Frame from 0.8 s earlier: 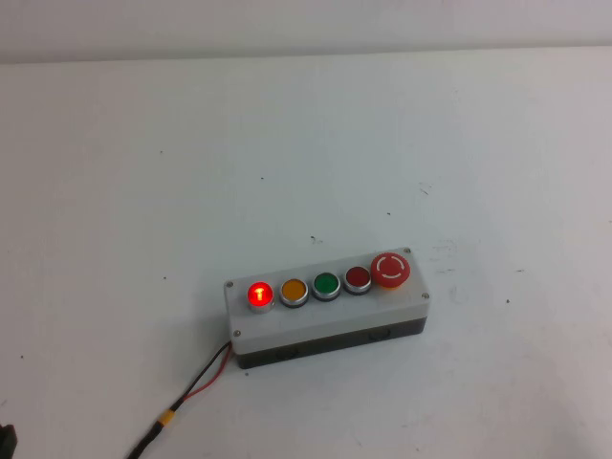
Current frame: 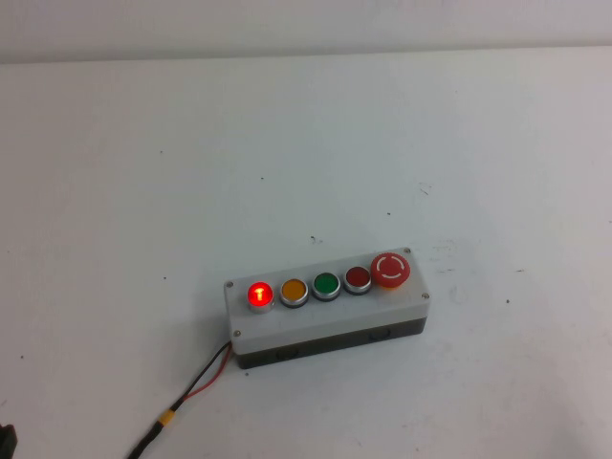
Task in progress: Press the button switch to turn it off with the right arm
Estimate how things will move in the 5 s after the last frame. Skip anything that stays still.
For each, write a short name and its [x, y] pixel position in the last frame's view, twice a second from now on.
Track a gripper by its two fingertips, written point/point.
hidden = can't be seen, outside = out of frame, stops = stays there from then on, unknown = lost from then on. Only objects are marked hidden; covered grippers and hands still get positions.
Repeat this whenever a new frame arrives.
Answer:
black robot gripper: outside outside outside outside [466, 320]/[465, 314] [361, 304]/[363, 300] [257, 288]/[262, 286] [255, 286]/[260, 284] [258, 292]/[263, 290] [259, 292]/[264, 290] [272, 283]/[276, 281]

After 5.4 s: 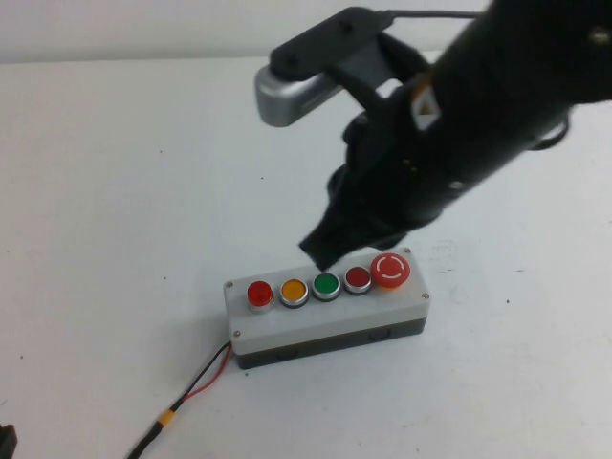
black robot gripper: [322, 262]/[326, 257] [471, 297]/[472, 291] [507, 276]/[509, 271] outside outside outside outside outside outside outside outside

